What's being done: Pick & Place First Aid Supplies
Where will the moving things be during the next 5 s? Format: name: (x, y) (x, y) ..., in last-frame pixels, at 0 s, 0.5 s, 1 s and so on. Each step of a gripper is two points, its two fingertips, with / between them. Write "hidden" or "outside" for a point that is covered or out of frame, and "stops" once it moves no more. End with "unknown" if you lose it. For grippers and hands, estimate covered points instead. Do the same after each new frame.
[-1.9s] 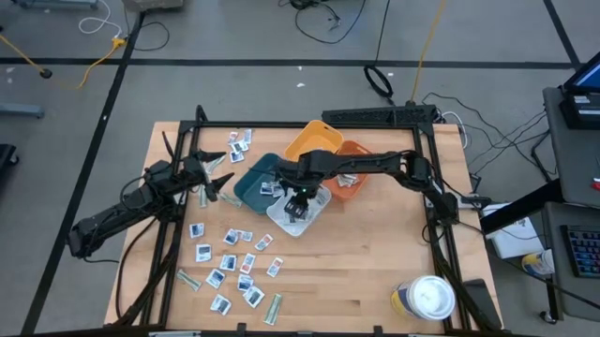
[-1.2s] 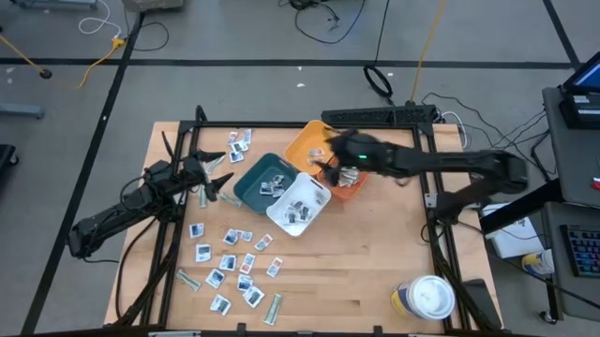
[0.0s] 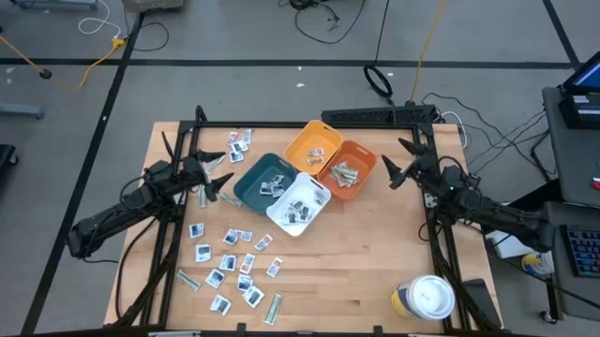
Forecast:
robot's left gripper: (226, 153)/(234, 173) (226, 153)/(234, 173) (226, 153)/(234, 173) (226, 153)/(234, 173) (224, 152)/(232, 163) (240, 167)/(251, 176) (246, 204)/(262, 213) (242, 232)/(261, 243) (242, 254)/(263, 265) (256, 280)/(278, 292) (265, 294)/(286, 306)

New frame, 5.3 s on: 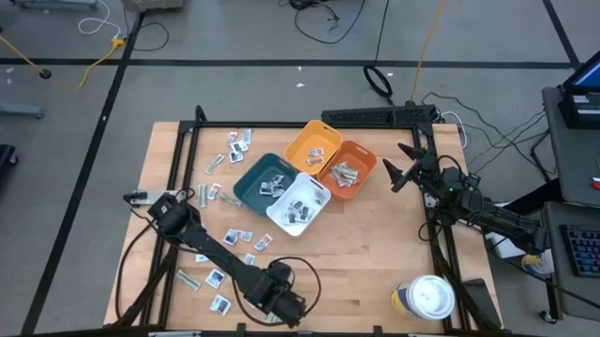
robot's left gripper: (270, 291)/(286, 300) (277, 299)/(291, 306) (274, 298)/(286, 305) (280, 302)/(281, 302) (278, 296)/(278, 296) (269, 264)/(269, 264) (271, 222)/(271, 222) (267, 177)/(267, 177) (287, 166)/(287, 166) (317, 160)/(317, 160) (346, 153)/(346, 153)

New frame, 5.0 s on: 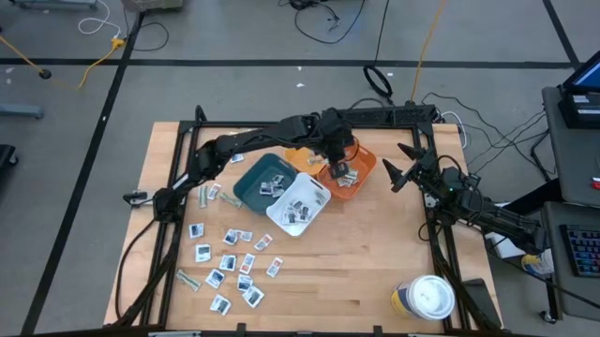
robot's left gripper: (346, 153)/(346, 153) (348, 168)/(348, 168) (345, 164)/(349, 173) (324, 157)/(333, 173) (292, 166)/(302, 180) (285, 153)/(298, 163) (257, 149)/(269, 157) (215, 150)/(229, 156) (210, 153)/(223, 158) (210, 159)/(220, 164) (214, 165)/(217, 166)

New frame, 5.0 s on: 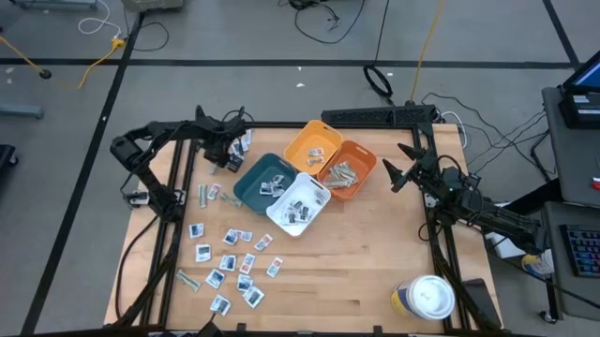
long pale green bandage packet: (217, 163) hidden hidden (220, 154) (292, 159) hidden (338, 179) (338, 182) stops
robot's left gripper: (214, 165)/(217, 166) (219, 165)/(219, 165) (216, 158)/(216, 158) (228, 157)/(228, 157) (283, 159)/(283, 159) (323, 166)/(323, 166) (345, 170)/(345, 170) (341, 171)/(343, 176) (332, 157)/(342, 172) (298, 162)/(307, 178) (275, 168)/(277, 186)

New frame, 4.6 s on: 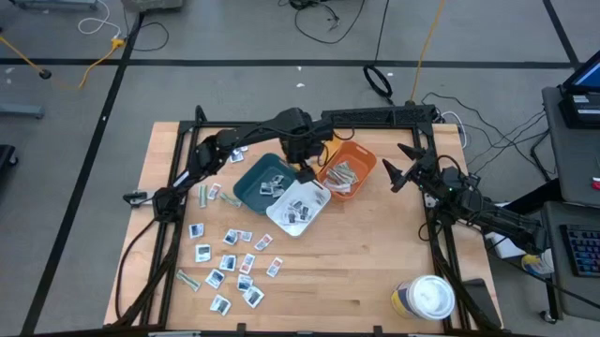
robot's left gripper: (293, 163)/(300, 180) (269, 170)/(270, 189) (240, 172)/(244, 190) (232, 180)/(238, 197) (229, 186)/(236, 202) (225, 189)/(234, 204) (224, 194)/(234, 209) (224, 203)/(232, 218) (225, 206)/(230, 213) (223, 212)/(223, 212) (218, 201)/(219, 201)

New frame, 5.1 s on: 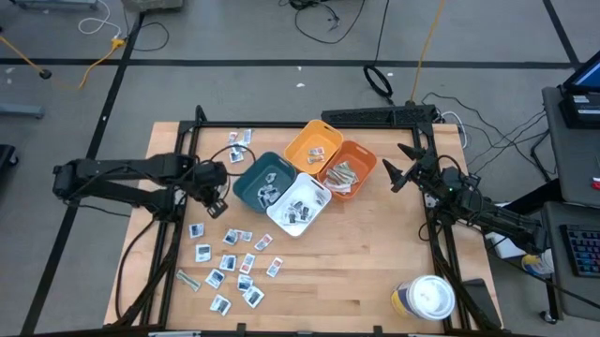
robot's left gripper: (220, 199)/(220, 199) (249, 186)/(249, 186) (300, 168)/(300, 168) (326, 166)/(326, 166) (334, 172)/(335, 173) (331, 167)/(337, 178) (320, 158)/(329, 171) (298, 148)/(307, 158) (239, 151)/(252, 157) (202, 181)/(215, 184) (196, 196)/(209, 198)

